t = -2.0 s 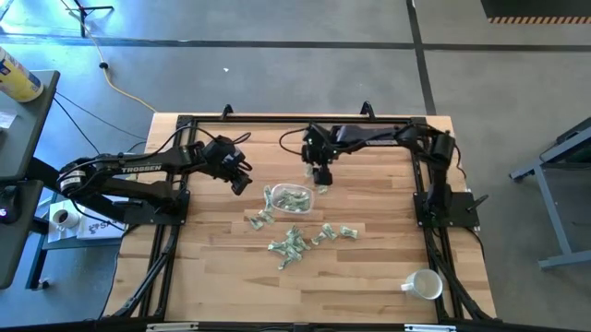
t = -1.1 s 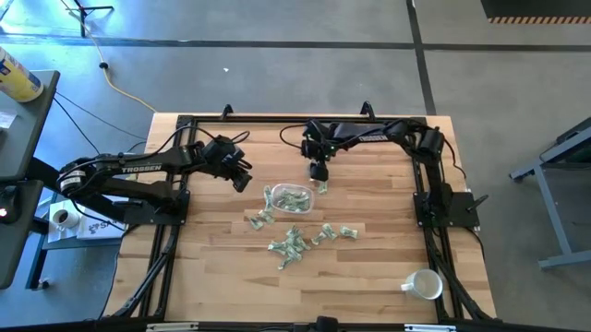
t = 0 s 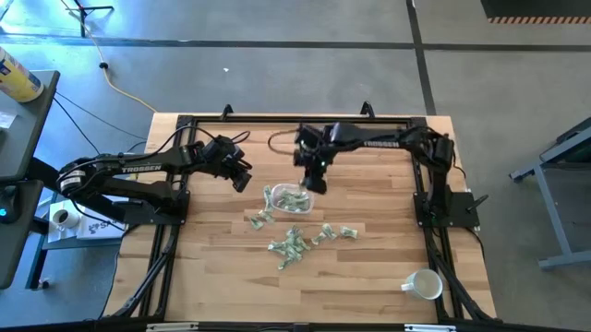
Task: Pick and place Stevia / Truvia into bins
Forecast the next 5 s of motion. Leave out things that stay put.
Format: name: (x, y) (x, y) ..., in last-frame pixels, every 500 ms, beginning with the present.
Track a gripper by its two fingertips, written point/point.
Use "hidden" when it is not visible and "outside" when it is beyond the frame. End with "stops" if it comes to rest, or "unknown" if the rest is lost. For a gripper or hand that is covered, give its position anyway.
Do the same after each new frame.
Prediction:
green sweetener packet: (303, 184) (298, 195) (297, 196) (297, 196) (297, 196) (297, 196) (297, 196) (297, 196) (297, 196) hidden hidden
green sweetener packet: hidden (322, 185) hidden hidden hidden (299, 196) stops
green sweetener packet: hidden hidden (316, 172) hidden hidden hidden (316, 172) (316, 172) (316, 172) (311, 180) (307, 187)
robot's left gripper: (247, 171)/(252, 177) (248, 174)/(253, 180) (246, 172)/(250, 178) (243, 164)/(247, 170) (242, 160)/(247, 166) (246, 166)/(250, 172) stops
robot's right gripper: (304, 185)/(304, 185) (306, 191)/(306, 183) (322, 190)/(328, 180) (321, 187)/(327, 179) (316, 175)/(316, 175) (300, 195)/(303, 188) (318, 172)/(316, 160) (320, 176)/(319, 165) (326, 173)/(327, 170) (294, 175)/(294, 175) (294, 195)/(295, 190)

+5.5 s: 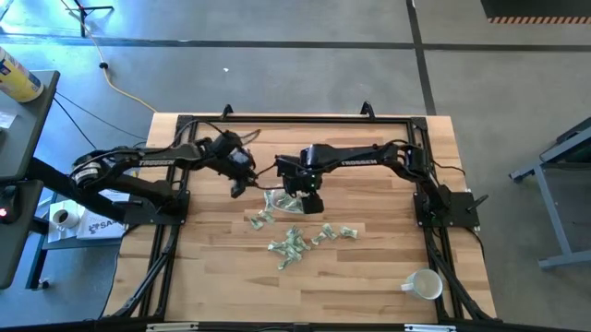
green sweetener packet: (268, 194) (268, 194) (268, 194) (267, 193) (271, 186) (279, 181) (287, 190) (287, 195) stops
robot's left gripper: (259, 178)/(259, 186) (267, 181)/(265, 190) (269, 186)/(266, 195) (267, 190)/(265, 196) (262, 175)/(262, 176) (286, 180)/(285, 181) (287, 189)/(287, 195) (279, 178)/(281, 185) (273, 173)/(274, 181) (265, 169)/(267, 177) (258, 171)/(260, 179)
robot's right gripper: (308, 202)/(306, 189) (328, 199)/(326, 185) (336, 189)/(336, 175) (337, 189)/(337, 174) (336, 183)/(337, 169) (335, 185)/(334, 171) (334, 194)/(332, 180) (354, 226)/(353, 212) (350, 237)/(353, 224) (347, 238)/(349, 225) (338, 211)/(339, 211)

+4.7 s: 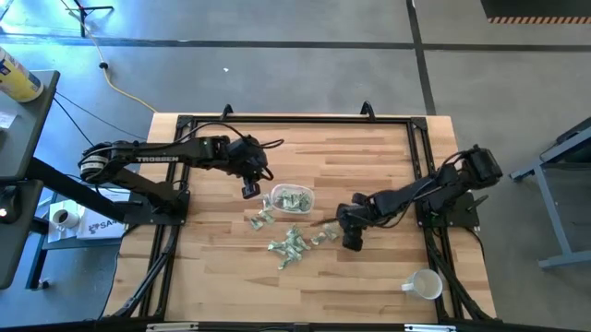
green sweetener packet: (267, 203) (267, 203) (267, 203) (267, 203) hidden hidden hidden (279, 183) (281, 187) (283, 191) (285, 195)
robot's left gripper: (262, 171)/(264, 178) (252, 171)/(255, 178) (247, 185)/(250, 191) (254, 192)/(258, 198) (259, 194)/(267, 205) (264, 192)/(269, 202) (262, 187)/(263, 188) (286, 180)/(286, 181) (287, 187)/(288, 190) (286, 190)/(291, 201) (267, 203)/(270, 212)
robot's right gripper: (345, 228)/(347, 222) (316, 187)/(316, 186) (296, 197)/(296, 196) (308, 195)/(310, 183) (333, 195)/(334, 179) (338, 191)/(342, 175) (340, 187)/(345, 172) (341, 180)/(345, 168) (339, 202)/(339, 189) (331, 226)/(329, 210) (327, 239)/(333, 225)

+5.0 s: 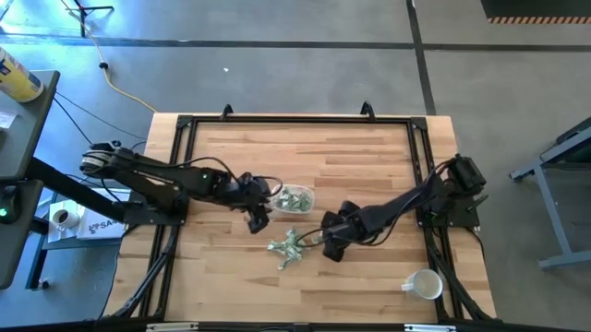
green sweetener packet: hidden (254, 221) (254, 221) (254, 221) (254, 221) (261, 215) (274, 205) (284, 197) (287, 199) stops
robot's left gripper: (269, 202)/(272, 212) (251, 208)/(253, 218) (227, 200)/(232, 207) (236, 218)/(240, 224) (245, 217)/(250, 230) (255, 214)/(258, 225) (257, 214)/(258, 215) (283, 188)/(284, 191) (270, 195)/(275, 207) (265, 208)/(263, 220) (264, 214)/(262, 221)
robot's right gripper: (327, 238)/(333, 225) (330, 235)/(335, 226) (323, 219)/(324, 219) (301, 200)/(304, 197) (300, 206)/(305, 193) (313, 210)/(318, 196) (319, 203)/(324, 188) (325, 193)/(330, 177) stops

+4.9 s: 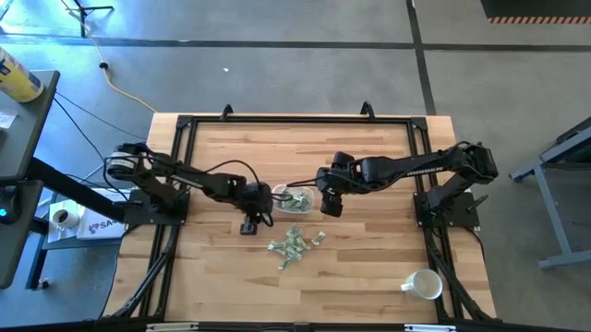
green sweetener packet: (266, 217) (259, 210) (273, 203) (286, 196) stops
green sweetener packet: (319, 238) (319, 238) (319, 238) (319, 238) (319, 238) hidden hidden hidden (292, 196) stops
robot's left gripper: (265, 213)/(263, 223) (257, 208)/(257, 211) (286, 190)/(287, 194) (271, 195)/(272, 200) (242, 193)/(244, 198) (234, 195)/(235, 200) (232, 194)/(234, 199) (238, 199)/(240, 203) (242, 199)/(244, 203) (248, 204)/(250, 208) (268, 228)/(268, 236)
robot's right gripper: (323, 193)/(327, 178) (325, 192)/(328, 176) (320, 189)/(324, 174) (322, 205)/(322, 189) (322, 246)/(317, 230) (319, 245)/(317, 232) (325, 235)/(325, 235) (293, 196)/(294, 193) (298, 201)/(300, 197) (295, 197)/(296, 192) (323, 216)/(323, 203)

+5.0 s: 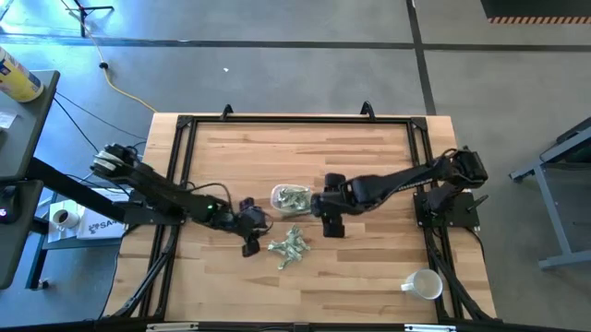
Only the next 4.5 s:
green sweetener packet: (287, 243) (287, 243) (286, 238) (286, 227) (292, 198) stops
robot's left gripper: (268, 228)/(268, 236) (275, 237)/(274, 249) (281, 240)/(281, 246) (284, 227)/(284, 229) (288, 190)/(289, 196) (272, 202)/(275, 214) (257, 217)/(259, 226) (255, 220)/(257, 229) (257, 219)/(259, 227) (259, 232)/(259, 241)
robot's right gripper: (323, 216)/(323, 203) (328, 229)/(332, 214) (329, 228)/(334, 214) (333, 219)/(337, 206) (339, 213)/(341, 201) (310, 231)/(309, 218) (303, 237)/(302, 229) (309, 234)/(309, 233) (300, 199)/(300, 199) (304, 214)/(305, 202)

